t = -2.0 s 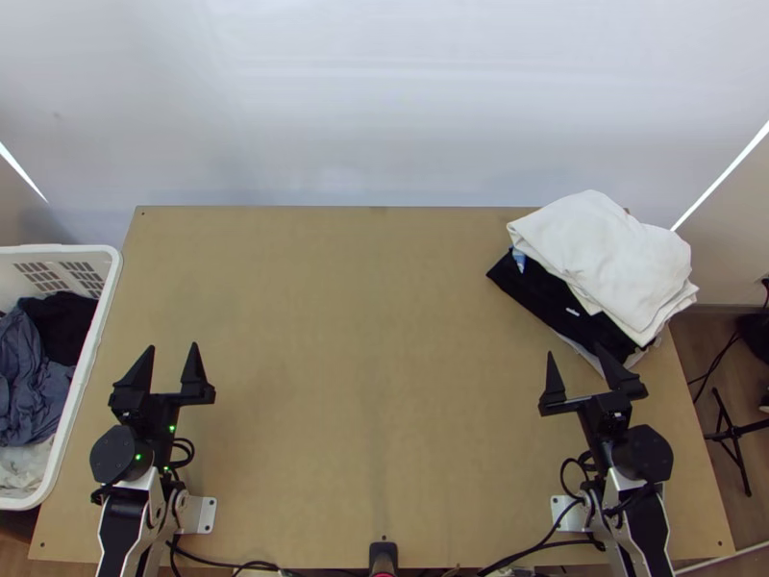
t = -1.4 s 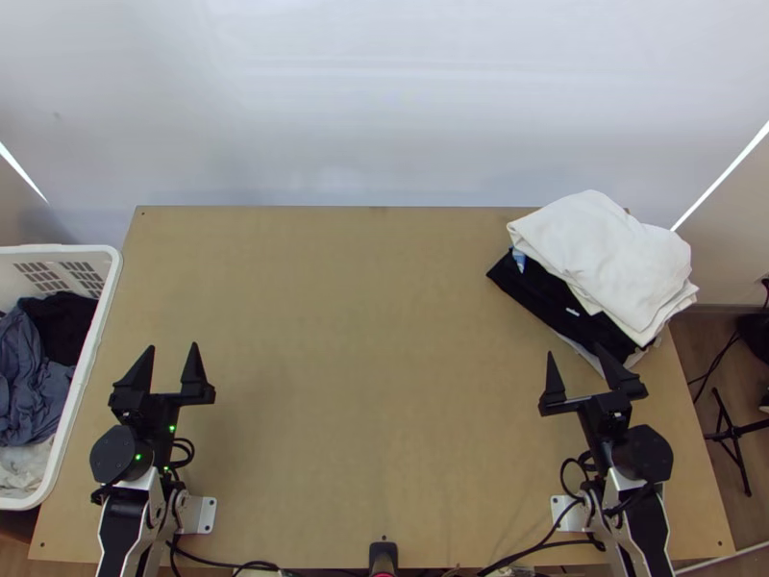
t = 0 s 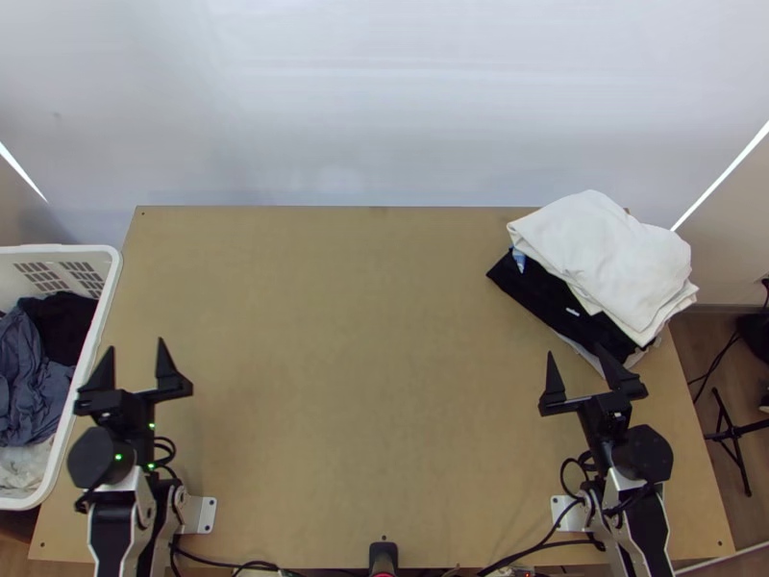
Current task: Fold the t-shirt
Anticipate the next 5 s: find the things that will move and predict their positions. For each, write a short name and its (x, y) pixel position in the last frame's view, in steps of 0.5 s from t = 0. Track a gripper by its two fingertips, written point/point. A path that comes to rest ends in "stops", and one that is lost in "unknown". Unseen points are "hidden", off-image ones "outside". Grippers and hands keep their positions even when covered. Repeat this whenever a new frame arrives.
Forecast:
blue-grey t-shirt: (22, 380) (22, 380) (22, 380) (22, 380) (22, 380) (29, 368) (66, 309) (103, 250) (185, 271) (260, 302) (308, 318)
robot's left gripper: (122, 345)/(172, 339) outside/(37, 272) outside outside outside/(2, 365) outside/(0, 363) outside (16, 152)/(16, 152) (245, 195)/(246, 195) (417, 280)/(417, 280) (502, 293)/(531, 312)

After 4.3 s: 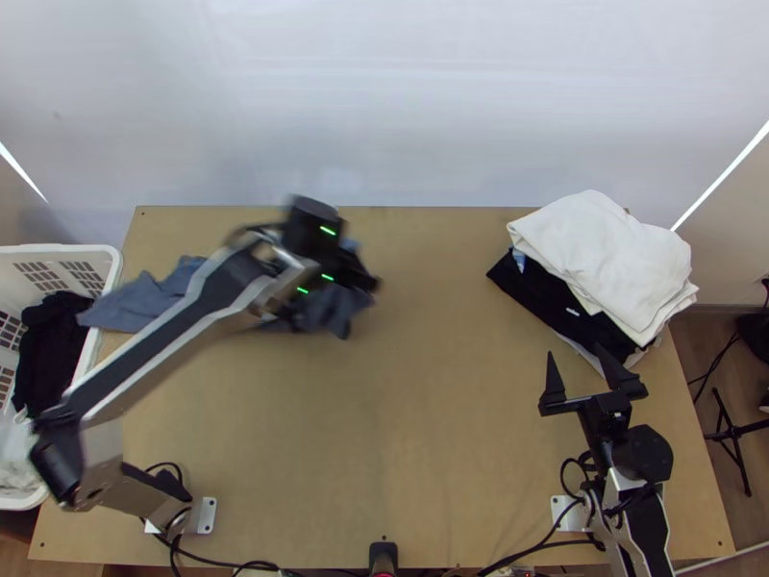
blue-grey t-shirt: (240, 296) (288, 312) (336, 328) (384, 344) stops
robot's left gripper: (356, 257)/(357, 257) (488, 306)/(488, 306) (493, 263)/(542, 289) (287, 151)/(336, 152) (76, 191)/(130, 176) (59, 287)/(109, 265) (85, 330)/(130, 306) (99, 341)/(142, 318) stops
robot's right gripper: (545, 353)/(594, 343) (545, 353)/(594, 343) (545, 353)/(594, 343) (545, 353)/(594, 343) (544, 353)/(593, 343) (521, 362)/(566, 346) (492, 347)/(535, 319) (374, 325)/(400, 280) (312, 334)/(337, 299) (319, 338)/(354, 325) (313, 334)/(332, 329)

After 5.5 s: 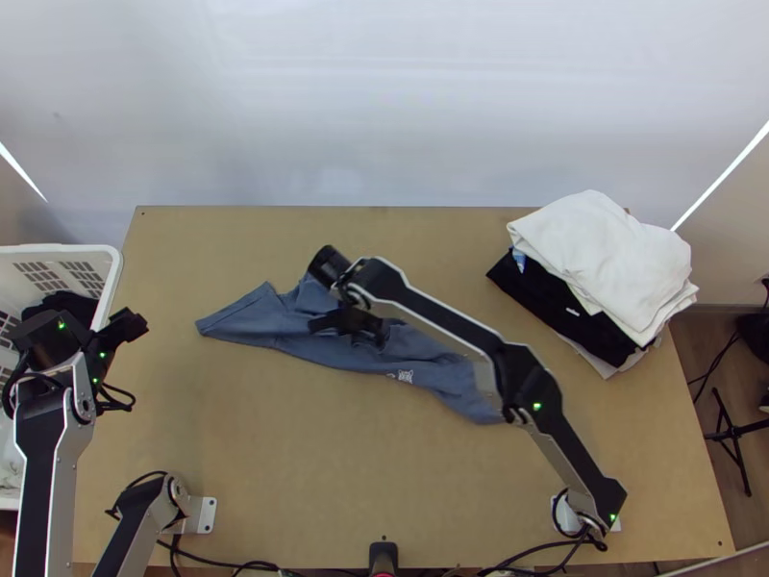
blue-grey t-shirt: (386, 343) (410, 347) (407, 347) (407, 347) (407, 347) (407, 347) (407, 347) (407, 347) (423, 329) (443, 305) (463, 299)
robot's left gripper: (94, 335)/(134, 311) (95, 329)/(135, 305) (95, 326)/(135, 302) (94, 327)/(134, 302) (94, 326)/(134, 301) (94, 325)/(134, 301) (95, 326)/(134, 302) (95, 326)/(134, 302) (101, 324)/(140, 301) (156, 307)/(197, 295) (224, 293)/(263, 290)
robot's right gripper: (346, 328)/(347, 328) (425, 322)/(428, 321) (375, 303)/(393, 284) (347, 317)/(352, 302) (352, 330)/(356, 312) (347, 336)/(351, 316) (347, 330)/(350, 312) (349, 316)/(352, 305) (351, 273)/(351, 272) (407, 156)/(407, 156) (514, 155)/(514, 155)

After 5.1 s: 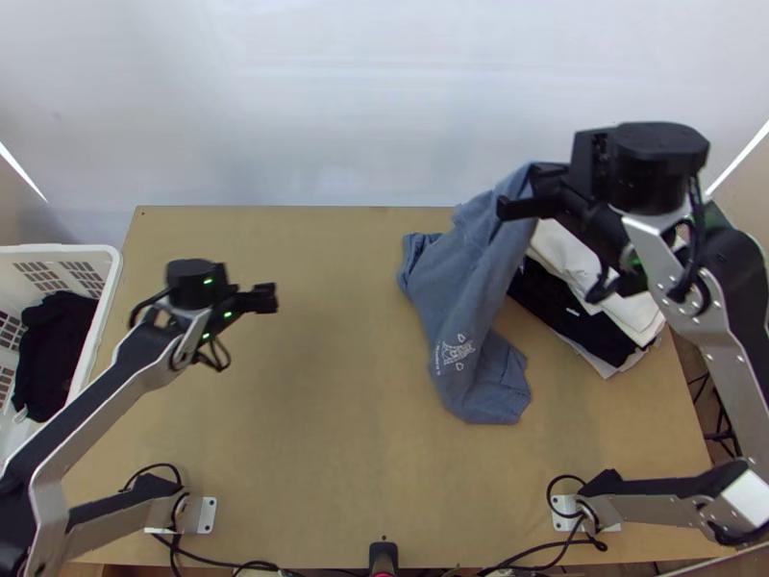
blue-grey t-shirt: (467, 298) (467, 314) (466, 331) (465, 331) (465, 330) (440, 296) (408, 257) (382, 228) (371, 270) (371, 353) (367, 366)
robot's left gripper: (239, 289)/(278, 288) (318, 268)/(353, 273) (363, 255)/(394, 261) (396, 242)/(424, 250) (411, 257)/(435, 266) (387, 215)/(387, 215) (250, 117)/(250, 117) (40, 38)/(40, 38) outside (109, 257)/(109, 257) (177, 263)/(177, 263)
robot's right gripper: (525, 163)/(526, 163) (516, 215)/(517, 215) (508, 253)/(508, 253) (503, 256)/(504, 256) (503, 251)/(503, 250) (516, 241)/(516, 241) (580, 156)/(581, 156) (713, 58)/(714, 58) outside (617, 270)/(617, 270) (526, 239)/(527, 239)

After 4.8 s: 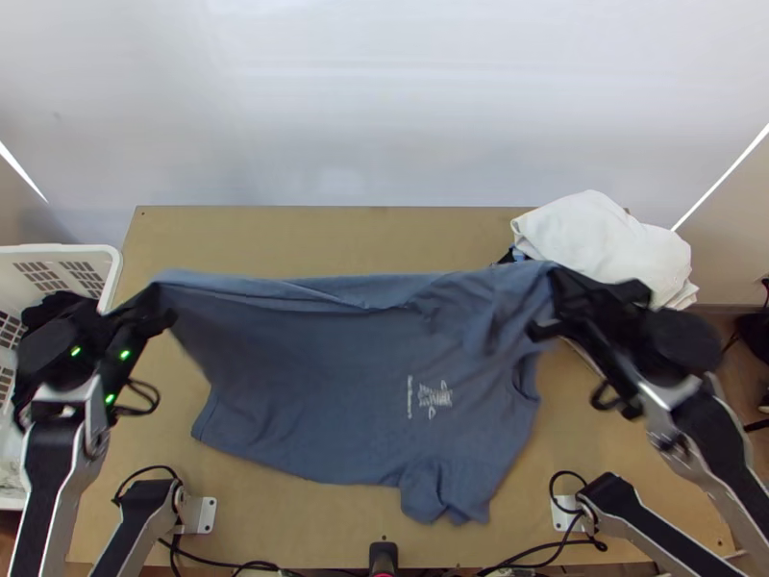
blue-grey t-shirt: (368, 376) (366, 351) (364, 326) (362, 320) (360, 326) stops
robot's left gripper: (161, 285)/(161, 285) (200, 225)/(200, 225) (222, 212)/(222, 212) (195, 196)/(223, 179) (179, 198)/(211, 180) (167, 229)/(202, 212) (161, 250)/(197, 234) (163, 264)/(199, 249) (161, 287)/(198, 273) (169, 368)/(210, 365) (178, 399)/(209, 403)
robot's right gripper: (548, 262)/(548, 261) (517, 204)/(517, 204) (503, 194)/(504, 194) (497, 179)/(530, 184) (512, 218)/(554, 231) (489, 324)/(529, 345) (493, 379)/(520, 389) (491, 392)/(508, 398) (487, 388)/(493, 390) stops

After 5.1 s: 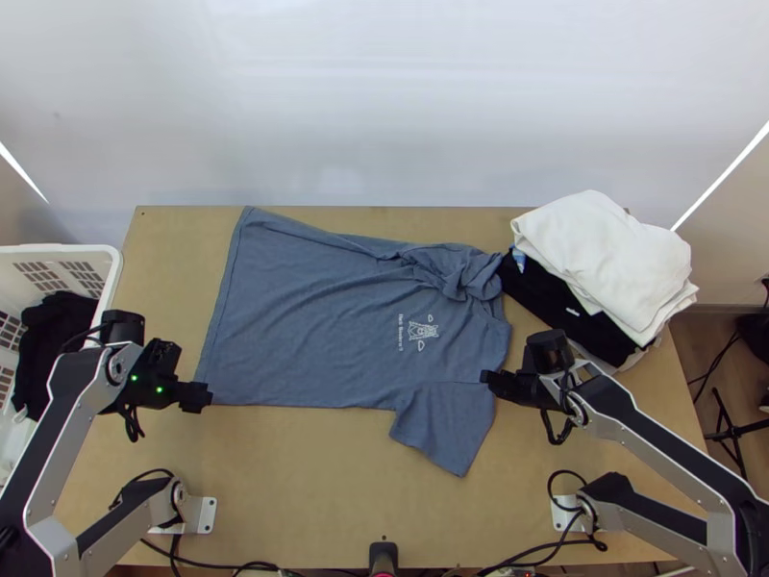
blue-grey t-shirt: (358, 331) (358, 331) (358, 326) (358, 322) (358, 317) (350, 239) (354, 248) (352, 332) (341, 307) (358, 240) (367, 319)
robot's left gripper: (181, 399)/(210, 404) (189, 397)/(210, 401) (187, 396)/(204, 399) (190, 397)/(206, 400) (193, 363)/(193, 363) (139, 216)/(139, 216) outside outside outside outside outside
robot's right gripper: (489, 386)/(489, 386) (489, 386)/(489, 386) (489, 387)/(489, 387) (488, 387)/(488, 387) (494, 351)/(495, 351) (515, 204)/(515, 204) (633, 186)/(633, 186) (727, 271)/(727, 271) (699, 208)/(699, 208) outside outside

